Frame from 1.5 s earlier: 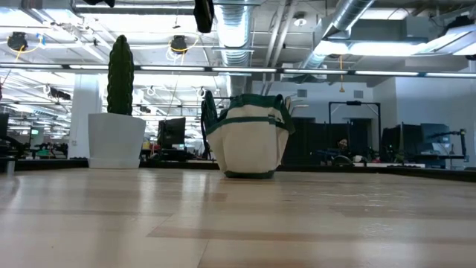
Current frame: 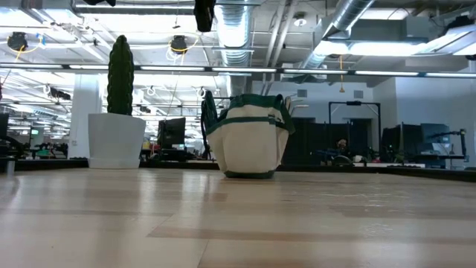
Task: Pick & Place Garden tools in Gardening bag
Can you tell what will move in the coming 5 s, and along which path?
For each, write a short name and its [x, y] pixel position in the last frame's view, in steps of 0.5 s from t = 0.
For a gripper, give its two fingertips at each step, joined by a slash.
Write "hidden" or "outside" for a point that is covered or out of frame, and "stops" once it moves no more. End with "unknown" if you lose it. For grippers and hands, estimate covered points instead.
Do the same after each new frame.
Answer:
green-handled pruning shears: hidden hidden [241, 3] [240, 29] [238, 56] [240, 65] [241, 72] [241, 84] [240, 97] [240, 110] [239, 113]
robot's right gripper: outside outside outside outside [239, 27]/[239, 32] [241, 40]/[241, 44] [241, 47]/[242, 51] [221, 76]/[222, 80] [237, 95]/[238, 97] [238, 100]/[239, 102] [238, 77]/[242, 88]

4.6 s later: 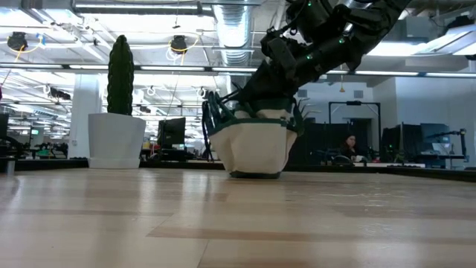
robot's right gripper: [237, 99]/[239, 102] [241, 61]/[245, 74] outside outside outside outside outside outside outside outside [373, 28]/[373, 28]

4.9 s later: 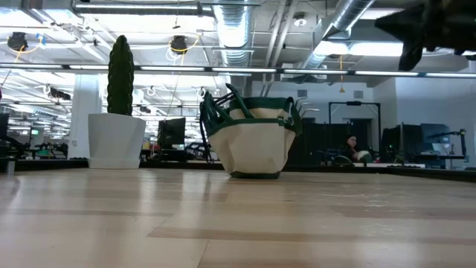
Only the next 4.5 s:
robot's left gripper: outside outside outside outside outside outside [96, 32]/[96, 31] [98, 48]/[98, 47] stops
robot's right gripper: [376, 20]/[376, 20] [375, 42]/[375, 42] [375, 66]/[375, 66] stops

